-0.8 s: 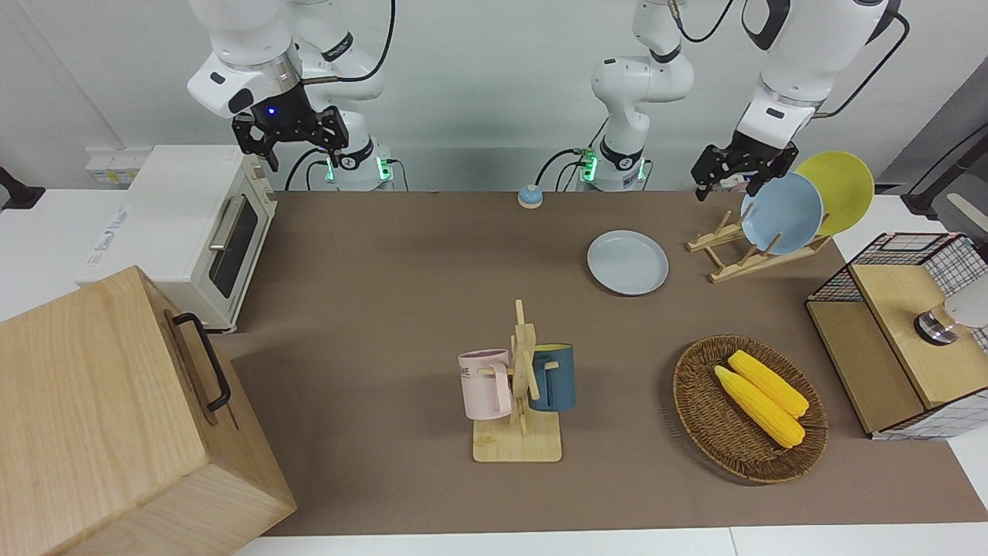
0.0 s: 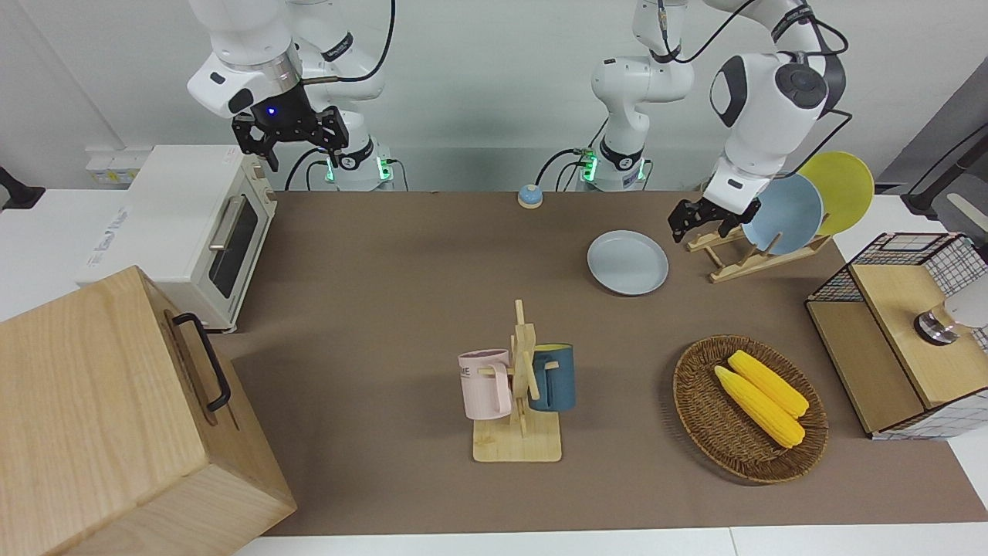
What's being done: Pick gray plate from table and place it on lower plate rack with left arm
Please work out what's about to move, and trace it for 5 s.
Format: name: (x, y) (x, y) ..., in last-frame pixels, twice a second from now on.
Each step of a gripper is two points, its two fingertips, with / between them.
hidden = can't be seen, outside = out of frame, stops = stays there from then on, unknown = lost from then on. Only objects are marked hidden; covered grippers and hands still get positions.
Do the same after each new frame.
gray plate: (628, 263) (628, 263) (628, 263) (628, 263) (628, 264) (634, 266) (655, 260) (700, 240) (746, 219) (745, 225) (741, 232)
robot's left gripper: (678, 239)/(719, 234) (661, 250)/(699, 245) (650, 251)/(685, 246) (646, 258)/(676, 253) (659, 260)/(663, 259) (666, 260)/(668, 259) (682, 248)/(683, 248) (739, 219)/(740, 218) (786, 183)/(787, 182) (774, 190)/(775, 189) (759, 200)/(760, 199)

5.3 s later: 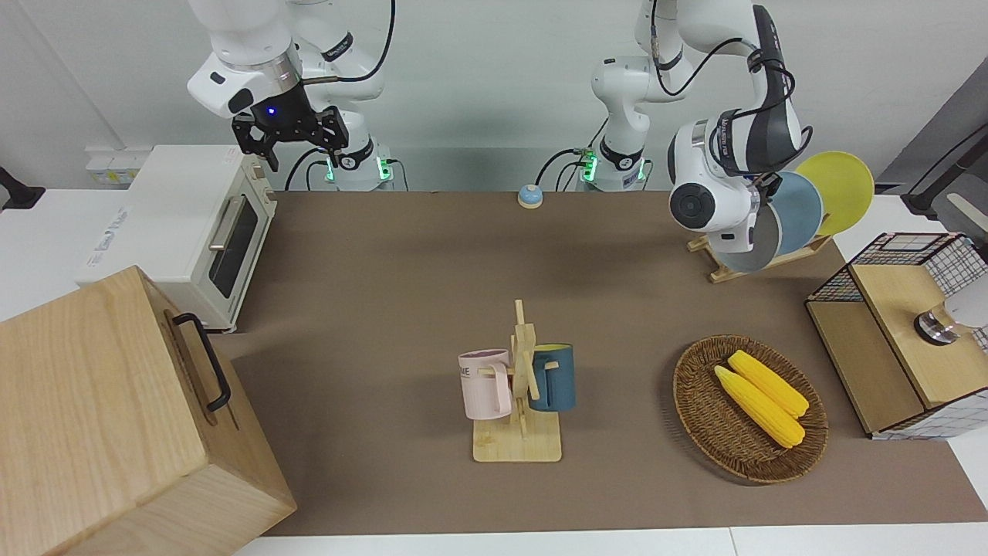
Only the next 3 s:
robot's left gripper: (766, 199)/(767, 198) (765, 199)/(766, 199) (743, 213)/(759, 198) (705, 234)/(739, 205) (676, 243)/(712, 215) (665, 228)/(711, 209) (661, 211)/(709, 203)

